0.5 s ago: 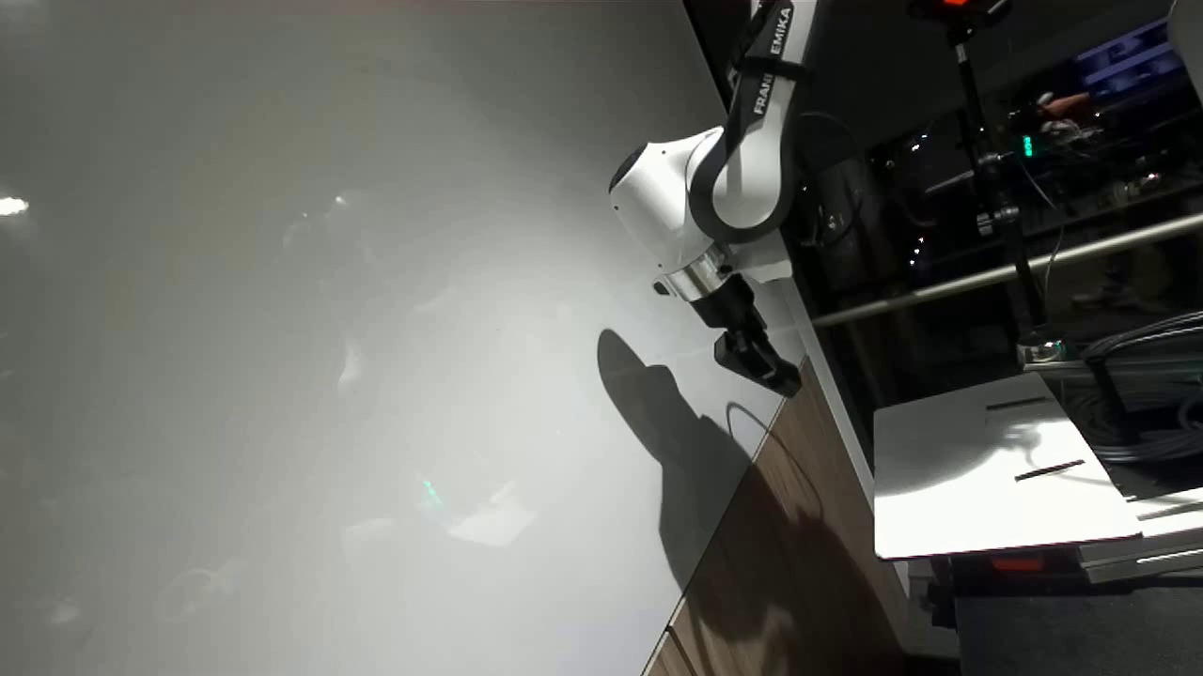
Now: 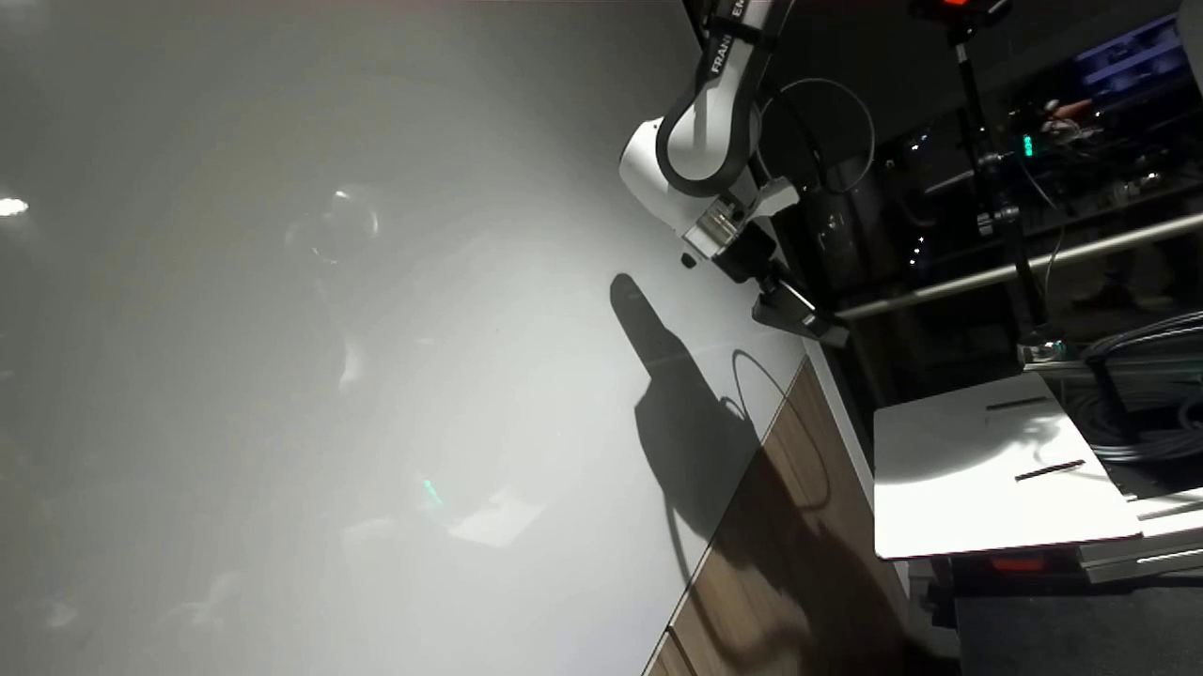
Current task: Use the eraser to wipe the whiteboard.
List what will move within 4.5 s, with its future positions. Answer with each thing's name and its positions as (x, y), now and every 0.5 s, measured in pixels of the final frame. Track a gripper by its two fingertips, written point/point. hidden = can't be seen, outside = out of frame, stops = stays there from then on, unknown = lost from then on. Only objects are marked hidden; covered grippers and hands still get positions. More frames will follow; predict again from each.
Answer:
dark whiteboard eraser: (801, 321) (838, 361) (876, 402) (905, 436) (902, 445) stops
gripper: (817, 317)/(823, 330) (854, 352)/(863, 364) (903, 405)/(918, 420) (923, 421)/(937, 438) (915, 419)/(932, 447) (907, 419)/(925, 450) (853, 383)/(884, 415) (772, 345)/(796, 376) (730, 318)/(748, 346) (730, 317)/(748, 345)

